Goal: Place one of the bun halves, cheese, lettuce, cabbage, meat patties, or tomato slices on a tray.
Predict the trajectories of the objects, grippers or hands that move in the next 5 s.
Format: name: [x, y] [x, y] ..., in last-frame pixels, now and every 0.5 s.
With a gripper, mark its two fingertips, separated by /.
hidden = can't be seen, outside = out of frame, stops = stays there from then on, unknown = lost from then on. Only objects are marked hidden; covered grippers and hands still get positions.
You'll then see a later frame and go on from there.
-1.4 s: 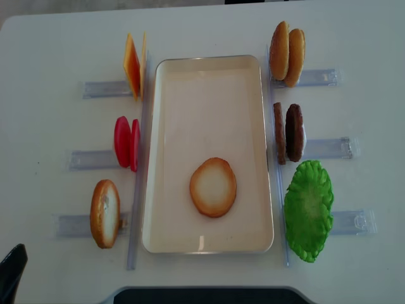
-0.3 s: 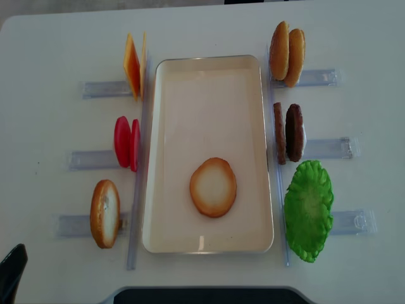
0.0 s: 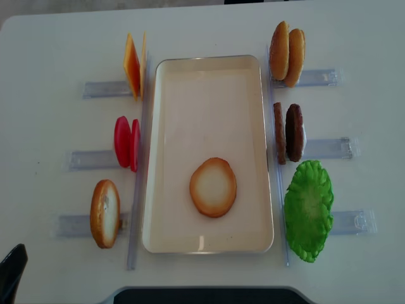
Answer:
right gripper: outside outside outside outside outside [365, 177]/[383, 185] [335, 199]/[352, 209] [313, 203]/[328, 213] [299, 196]/[314, 207] [294, 195]/[311, 206] [293, 192]/[307, 200]

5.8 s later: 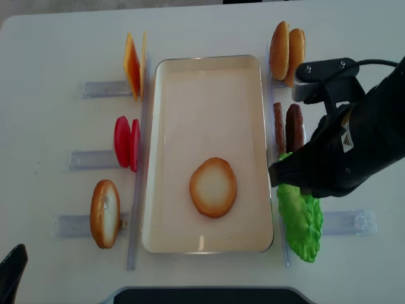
green lettuce leaf: [297, 201] [276, 190] [235, 172] [201, 168] [188, 181] [188, 178] [199, 163] [196, 169] [196, 173] [199, 171] [199, 174]
right gripper: [292, 187]/[301, 189] [275, 177]/[282, 180] [238, 159]/[242, 163] [206, 153]/[209, 159] [194, 165]/[196, 172] [194, 162]/[197, 169] [204, 148]/[206, 155] [202, 151]/[204, 158] [202, 156]/[204, 162] [204, 155]/[205, 161] [204, 158]/[206, 164]

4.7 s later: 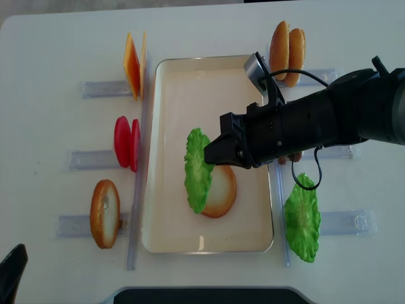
green lettuce leaf: [199, 170] [199, 177] [196, 186] [195, 190] [199, 182] [200, 179] [201, 179] [202, 181] [205, 180] [207, 183] [209, 186]
right gripper: [204, 154]/[206, 160] [204, 161]/[206, 167] [202, 168]/[204, 175] [201, 172]/[204, 178] [206, 164]/[208, 170] [207, 162]/[209, 168] [207, 162]/[209, 168] [209, 164]/[211, 171] [213, 161]/[216, 168] [211, 163]/[218, 170] [212, 170]/[223, 174]

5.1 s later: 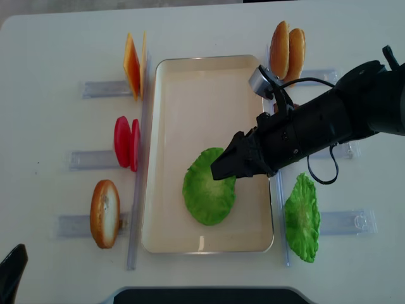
right gripper: [212, 171]/[224, 174] [242, 153]/[255, 156] [279, 122]/[294, 126] [306, 103]/[321, 108] [401, 43]/[402, 70] outside outside outside outside outside outside

